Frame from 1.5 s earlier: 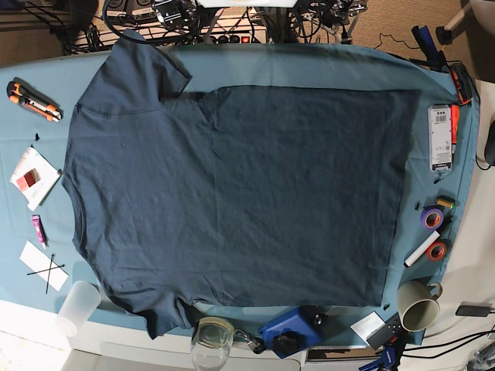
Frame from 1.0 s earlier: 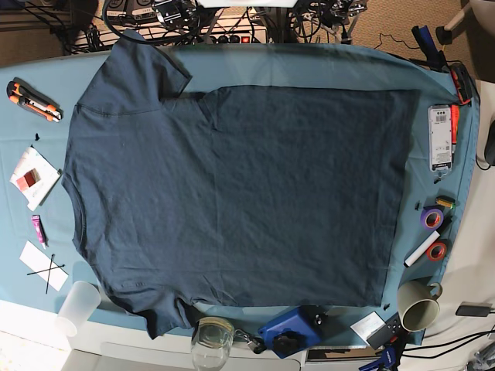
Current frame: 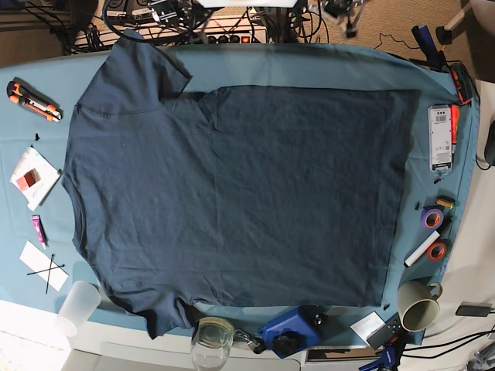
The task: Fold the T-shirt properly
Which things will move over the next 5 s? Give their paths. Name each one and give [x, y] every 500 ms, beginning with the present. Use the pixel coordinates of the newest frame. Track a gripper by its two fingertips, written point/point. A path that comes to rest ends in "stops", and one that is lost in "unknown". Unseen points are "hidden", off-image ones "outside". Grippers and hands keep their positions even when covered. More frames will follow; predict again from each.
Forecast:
robot's left gripper: [334, 15]/[333, 15] outside outside [400, 38]/[399, 38] [400, 38]/[399, 38] [400, 39]/[399, 39] [400, 46]/[399, 46] [401, 63]/[400, 62] [404, 94]/[403, 94] [420, 103]/[419, 103] [432, 102]/[429, 104]
robot's right gripper: [203, 3]/[203, 3] outside outside [96, 25]/[96, 25] [127, 30]/[110, 32] [134, 46]/[121, 45] [145, 42]/[138, 42] [146, 44]/[140, 44] [144, 51]/[136, 52] [147, 46]/[138, 47] [147, 45]/[138, 46]

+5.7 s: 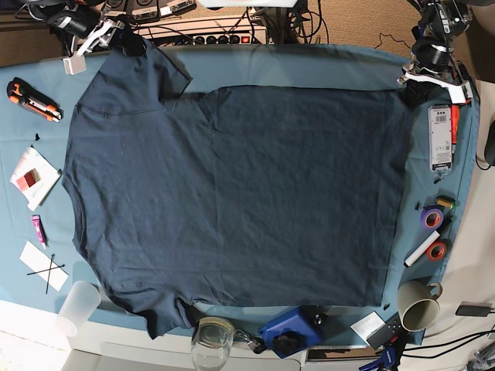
dark blue T-shirt: [230, 191] [230, 192] [230, 192] [230, 192] [230, 192] [230, 192] [230, 192] [230, 192] [230, 189] [238, 169] [241, 150]
robot's left gripper: [419, 102]/[416, 104] [397, 101]/[395, 103] [403, 103]/[393, 106] [418, 105]/[402, 110] [404, 104]/[389, 108] [399, 116]/[383, 122] [394, 114]/[386, 117] [388, 115]/[380, 116] [384, 108]/[383, 108] [407, 83]/[406, 84] [416, 62]/[414, 63]
robot's right gripper: [147, 44]/[138, 45] [147, 44]/[138, 45] [147, 44]/[138, 45] [147, 44]/[138, 45] [147, 44]/[138, 45] [147, 45]/[138, 46] [144, 51]/[134, 51] [139, 60]/[129, 61] [140, 52]/[140, 53] [127, 38]/[127, 38] [113, 13]/[112, 13]

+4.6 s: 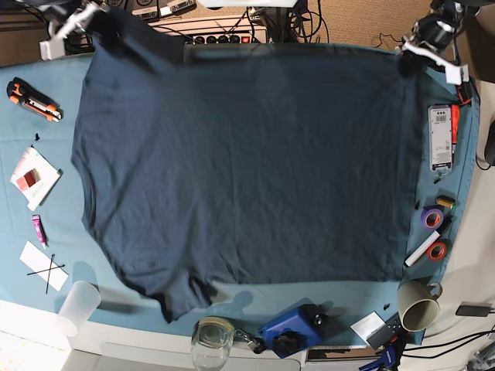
dark blue T-shirt: [240, 164] [241, 147] [243, 154] [245, 161] [247, 169] [247, 178] [246, 183] [244, 189] [244, 192] stops
robot's left gripper: [410, 76]/[409, 77] [421, 58]/[420, 58] [430, 68]/[429, 68] [430, 91]/[428, 91] [434, 114]/[433, 115] [435, 135]/[434, 135] [425, 158]/[424, 159] [423, 177]/[421, 177] [418, 185]/[416, 186] [416, 183]/[414, 183] [418, 188]/[416, 188]
robot's right gripper: [119, 30]/[118, 31] [114, 10]/[114, 10] [109, 24]/[108, 24] [98, 56]/[98, 56] [126, 87]/[125, 87] [115, 111]/[114, 111] [116, 127]/[115, 127] [114, 151]/[113, 151] [114, 160]/[113, 160] [113, 163]/[112, 163] [113, 165]/[113, 165]

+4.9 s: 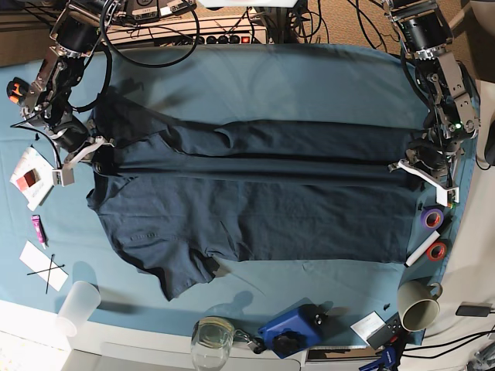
orange screwdriver: hidden hidden hidden hidden [454, 130] [457, 130] [463, 130] stops
robot's left gripper: [418, 188]/[416, 188] [424, 204]/[422, 205] [430, 200]/[415, 204] [448, 204]/[427, 209] [446, 177]/[424, 182] [420, 150]/[399, 157] [430, 154]/[410, 161] [431, 149]/[411, 156] [431, 149]/[411, 156] [423, 152]/[418, 154] [417, 151]/[416, 151]
robot's right gripper: [113, 164]/[113, 164] [110, 170]/[110, 170] [112, 169]/[100, 169] [98, 182]/[86, 182] [72, 174]/[60, 172] [73, 170]/[61, 168] [77, 155]/[65, 153] [72, 130]/[61, 127] [108, 122]/[99, 120] [117, 125]/[114, 125] [105, 119]/[103, 119]

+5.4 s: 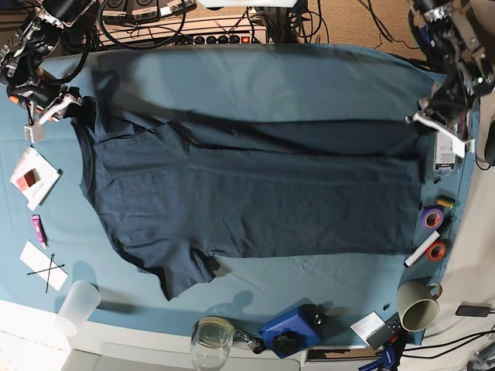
dark blue T-shirt: [243, 189] [241, 172] [239, 156] [239, 148] [239, 146] stops
robot's left gripper: [425, 133]/[424, 133] [427, 111]/[426, 112] [437, 99]/[435, 99] [435, 90]/[433, 90] [449, 95]/[431, 99] [456, 140]/[438, 142] [421, 148]/[401, 146] [422, 150]/[402, 149] stops
robot's right gripper: [94, 114]/[92, 114] [84, 100]/[83, 100] [66, 90]/[65, 90] [67, 80]/[66, 80] [54, 99]/[48, 98] [37, 148]/[32, 147] [78, 190]/[68, 191] [110, 179]/[101, 180] [108, 167]/[107, 166] [107, 155]/[106, 155] [111, 165]/[105, 166]

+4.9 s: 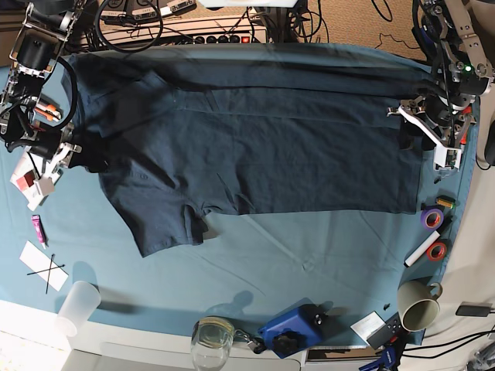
dark blue T-shirt: [238, 144] [239, 144] [240, 144] [240, 144] [240, 144] [240, 144] [240, 144] [240, 143] [241, 138] [241, 128] [241, 118]
robot's left gripper: [423, 151]/[403, 150] [422, 152]/[402, 151] [422, 153]/[402, 151] [426, 165]/[406, 164] [421, 197]/[403, 195] [415, 207]/[400, 209] [399, 200]/[398, 200] [394, 198]/[393, 198] [401, 179]/[400, 179] [414, 167]/[413, 167] [416, 159]/[415, 159]
robot's right gripper: [109, 161]/[107, 161] [90, 193]/[80, 194] [130, 203]/[120, 203] [148, 211]/[138, 213] [148, 211]/[138, 213] [148, 211]/[138, 213] [141, 212]/[140, 212] [132, 221]/[131, 221] [134, 210]/[134, 210] [135, 181]/[134, 181] [114, 159]/[114, 160]

